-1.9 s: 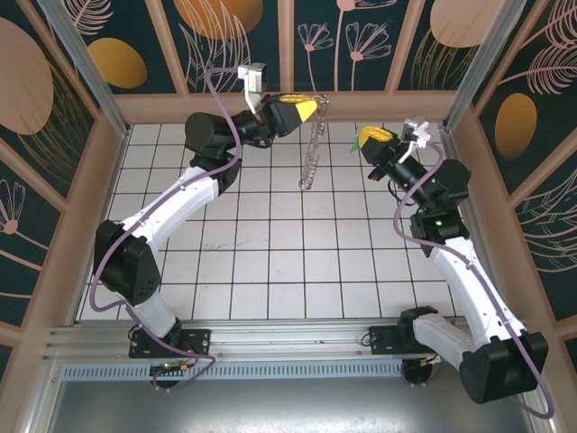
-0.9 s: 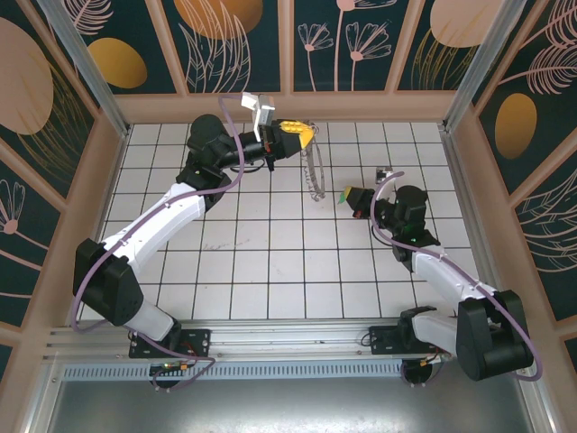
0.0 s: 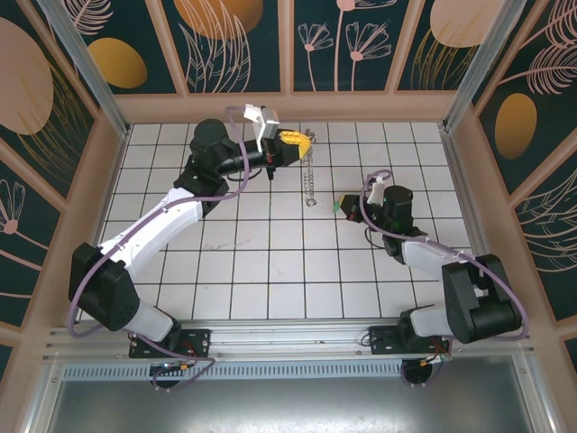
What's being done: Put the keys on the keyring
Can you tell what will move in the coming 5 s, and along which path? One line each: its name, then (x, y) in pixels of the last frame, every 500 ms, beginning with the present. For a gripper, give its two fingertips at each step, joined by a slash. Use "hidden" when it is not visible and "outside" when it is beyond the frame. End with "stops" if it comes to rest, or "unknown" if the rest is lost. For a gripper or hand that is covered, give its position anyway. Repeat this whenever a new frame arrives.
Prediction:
large metal keyring with small rings: (309, 169) (309, 172) (314, 179) (324, 178) (322, 175) (321, 176) (322, 180) (327, 172) (332, 160) (337, 148) (334, 146)
key with green tag: (337, 206) (336, 218) (338, 223) stops
robot's left gripper: (308, 141)/(308, 141) (308, 145)/(308, 145) (311, 148)/(311, 148) (323, 147)/(323, 147) (323, 149)/(323, 149) (324, 148)/(324, 148) (323, 147)/(323, 147) (324, 138)/(324, 147) (323, 128)/(324, 138) (318, 102)/(318, 112) (320, 103)/(320, 111)
robot's right gripper: (341, 198)/(341, 198) (342, 211)/(342, 211) (341, 191)/(351, 195) (355, 137)/(362, 133) (338, 149)/(341, 140) (329, 148)/(330, 141) (327, 145)/(327, 145) (337, 135)/(338, 135) (351, 121)/(351, 121) (352, 110)/(352, 109) (344, 106)/(344, 106)

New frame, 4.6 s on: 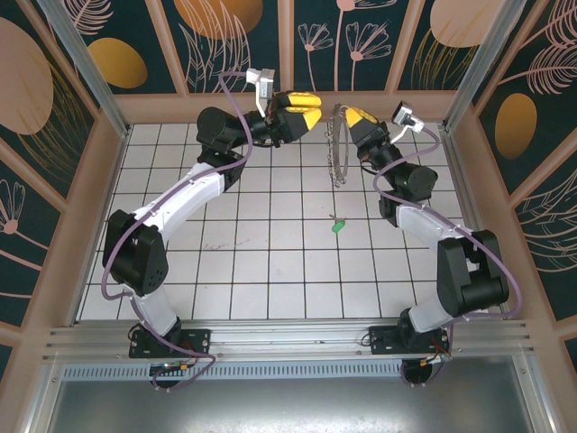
large metal keyring with small rings: (338, 146) (334, 146) (327, 144) (322, 141) (326, 141) (332, 142) (327, 150) (324, 156) (322, 163) (317, 170) (317, 164)
robot's left gripper: (318, 101)/(318, 111) (320, 103)/(320, 111) (322, 106)/(322, 112) (322, 108)/(322, 111) (323, 111)/(323, 111) (328, 111)/(328, 112) (320, 126)/(320, 126) (320, 133)/(320, 133) stops
robot's right gripper: (350, 109)/(350, 109) (344, 106)/(344, 106) (339, 105)/(339, 105) (333, 106)/(333, 106) (335, 108)/(334, 104) (349, 104)/(353, 99) (338, 128)/(341, 121) (327, 133)/(328, 129) (323, 132)/(323, 131) stops

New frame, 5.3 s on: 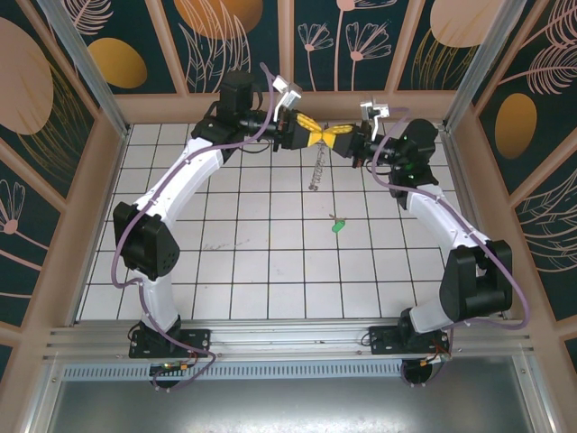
large metal keyring with small rings: (320, 160) (323, 152) (327, 145) (329, 135) (330, 125) (322, 129) (317, 129) (331, 141) (332, 155) (330, 163) (332, 164)
robot's left gripper: (319, 131)/(319, 135) (312, 112)/(317, 122) (313, 89)/(313, 95) (321, 95)/(319, 100) (324, 97)/(322, 101) (326, 97)/(324, 100) (326, 96)/(325, 98) (328, 100)/(328, 100) (334, 119)/(334, 119) (332, 134)/(332, 134) (332, 134)/(332, 134)
robot's right gripper: (324, 134)/(324, 134) (336, 121)/(336, 121) (345, 103)/(345, 103) (344, 94)/(344, 94) (341, 93)/(341, 93) (336, 94)/(337, 94) (335, 95)/(335, 95) (339, 99)/(339, 92) (357, 112)/(363, 105) (347, 134)/(350, 128) (338, 140)/(340, 136)

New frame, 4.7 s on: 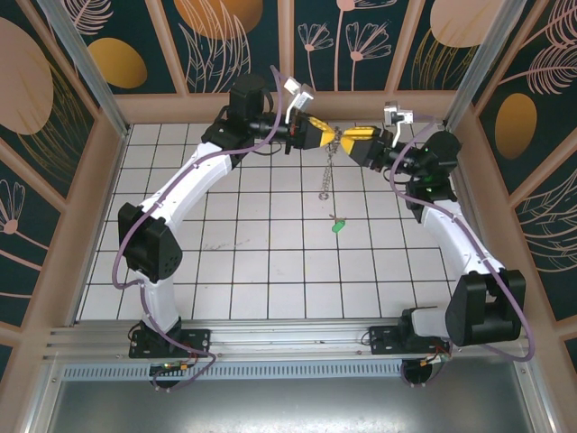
robot's left gripper: (332, 135)/(332, 135) (332, 134)/(332, 134) (332, 135)/(332, 135) (325, 123)/(327, 132) (319, 111)/(319, 116) (326, 120)/(325, 125) (328, 123)/(327, 126) (330, 125)/(330, 127) (330, 125)/(330, 126) (331, 126)/(331, 126) (337, 132)/(337, 132)
robot's right gripper: (342, 139)/(345, 133) (337, 140)/(339, 136) (335, 138)/(335, 138) (337, 137)/(337, 137) (343, 127)/(343, 127) (338, 127)/(338, 127) (336, 128)/(336, 128) (335, 127)/(335, 127) (335, 127)/(335, 127) (339, 126)/(342, 120) (372, 128)/(378, 124)

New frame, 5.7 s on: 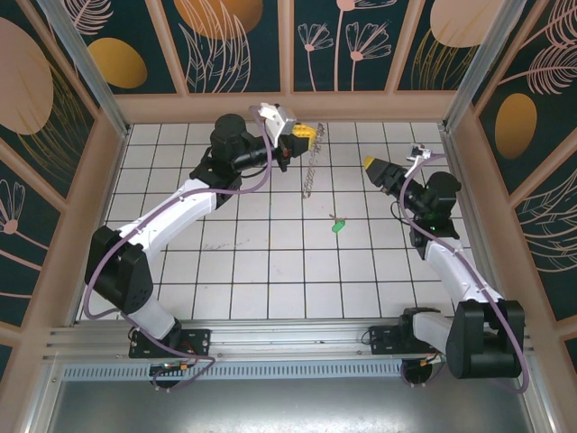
robot's right gripper: (367, 158)/(374, 160) (358, 176)/(366, 180) (343, 201)/(352, 205) (342, 212)/(349, 216) (342, 212)/(348, 216) (341, 214)/(347, 217) (342, 212)/(351, 217) (342, 217)/(350, 222) (342, 220)/(347, 223) (344, 220)/(345, 221) (345, 179)/(345, 179)

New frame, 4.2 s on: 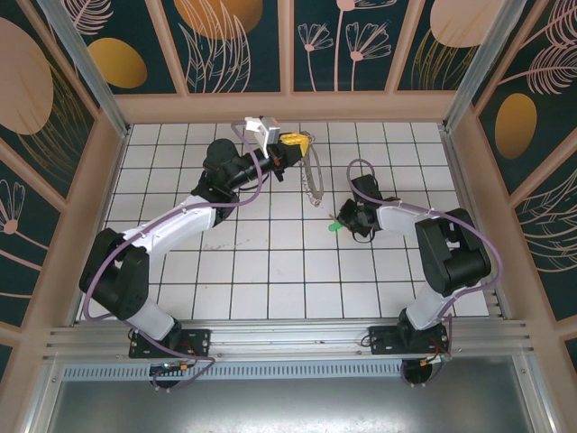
large metal keyring with small rings: (311, 170) (310, 171) (310, 166) (318, 164) (325, 173) stops
key with green tag: (335, 224) hidden (345, 184) (343, 172) (340, 162) (336, 153) (333, 154) (336, 154) (335, 150) (331, 150) (330, 150)
robot's left gripper: (306, 140)/(306, 140) (308, 142)/(308, 142) (310, 140)/(310, 140) (317, 137)/(317, 137) (323, 140)/(323, 140) (326, 146)/(326, 146) stops
robot's right gripper: (343, 221)/(345, 222) (346, 213)/(346, 213) (349, 180)/(349, 180) (350, 162)/(350, 162) (349, 157)/(349, 156) (344, 145)/(344, 145) (337, 145)/(337, 145) (343, 149)/(343, 149) (340, 146)/(340, 145) (334, 142)/(334, 142) (331, 143)/(331, 143)

